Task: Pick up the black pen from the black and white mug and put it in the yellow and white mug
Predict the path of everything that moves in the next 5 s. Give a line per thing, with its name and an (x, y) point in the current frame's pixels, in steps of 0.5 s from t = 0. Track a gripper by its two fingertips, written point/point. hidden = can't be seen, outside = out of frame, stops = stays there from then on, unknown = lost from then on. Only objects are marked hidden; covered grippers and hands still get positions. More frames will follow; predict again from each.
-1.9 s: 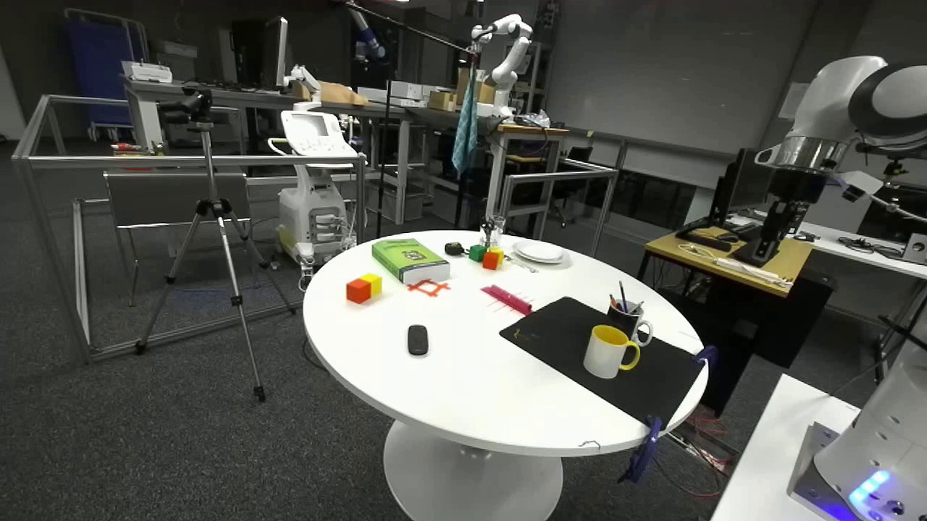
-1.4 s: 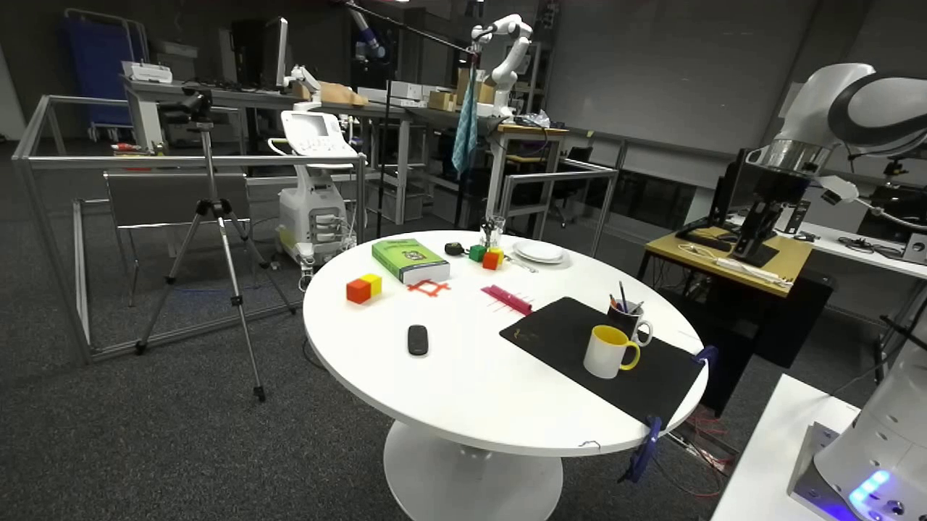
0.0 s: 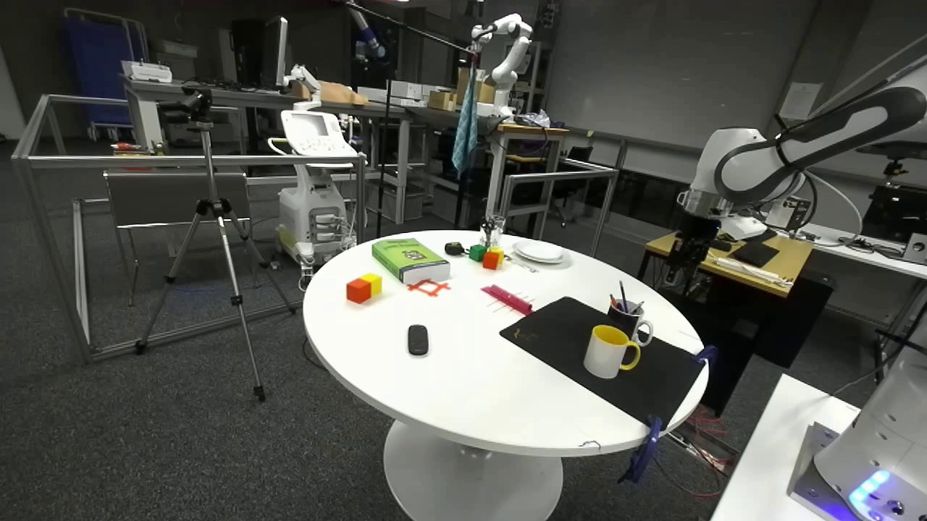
gripper: (686, 277)/(669, 283) (686, 277)/(669, 283) (675, 272)/(653, 278) (668, 282)/(642, 288) (661, 287)/(633, 293) (659, 299)/(632, 307) (661, 298)/(636, 309) (658, 301)/(636, 314) (652, 305)/(637, 316) (645, 311)/(642, 313) (645, 312)/(643, 313)

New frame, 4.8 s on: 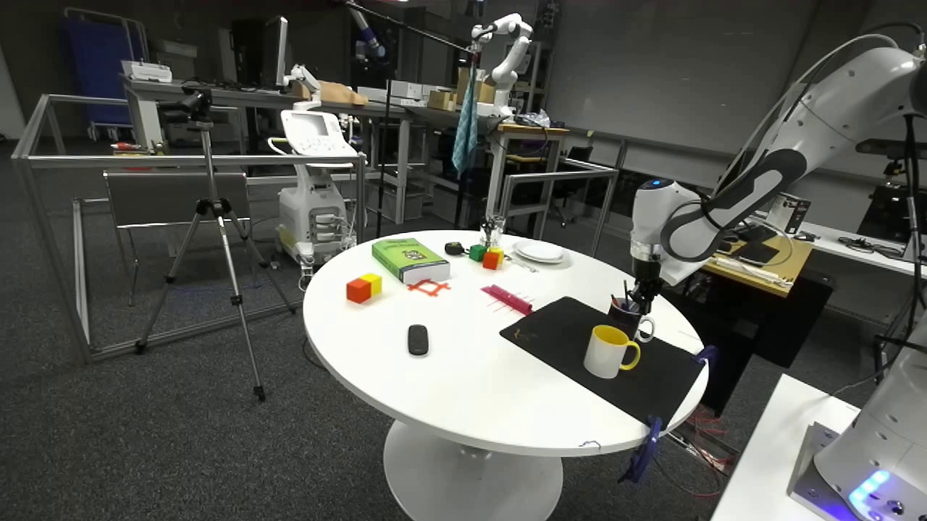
black pen: (627, 316) (630, 310) (633, 305) (638, 296) (642, 288) (646, 279) (650, 285) (652, 295) (647, 301) (638, 306) (630, 312)
gripper: (645, 312)/(643, 313) (645, 311)/(643, 313) (646, 302)/(644, 303) (656, 288)/(654, 290) (672, 276)/(670, 277) (674, 263)/(672, 263) (673, 272)/(671, 272) (675, 283)/(673, 284) (675, 285)/(673, 285) (670, 294)/(668, 295) (652, 298)/(650, 299)

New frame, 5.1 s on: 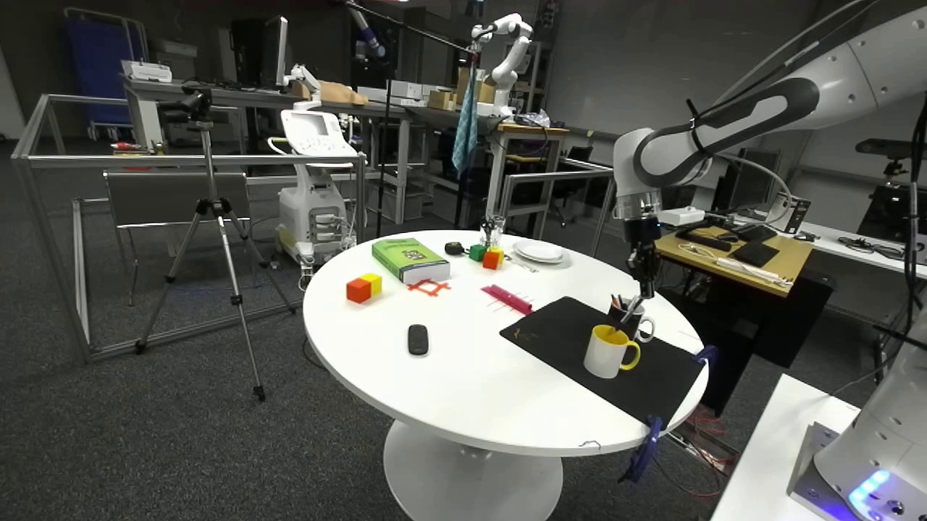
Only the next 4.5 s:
black pen: (629, 313) (616, 319) (611, 330) (610, 338) stops
gripper: (649, 298)/(647, 299) (630, 302)/(629, 303) (625, 316)/(623, 317) (624, 323)/(622, 325) (623, 322)/(613, 328) (622, 305)/(602, 316) (625, 275)/(604, 284) (647, 252)/(623, 265) (664, 241)/(637, 253) (675, 235)/(648, 244)

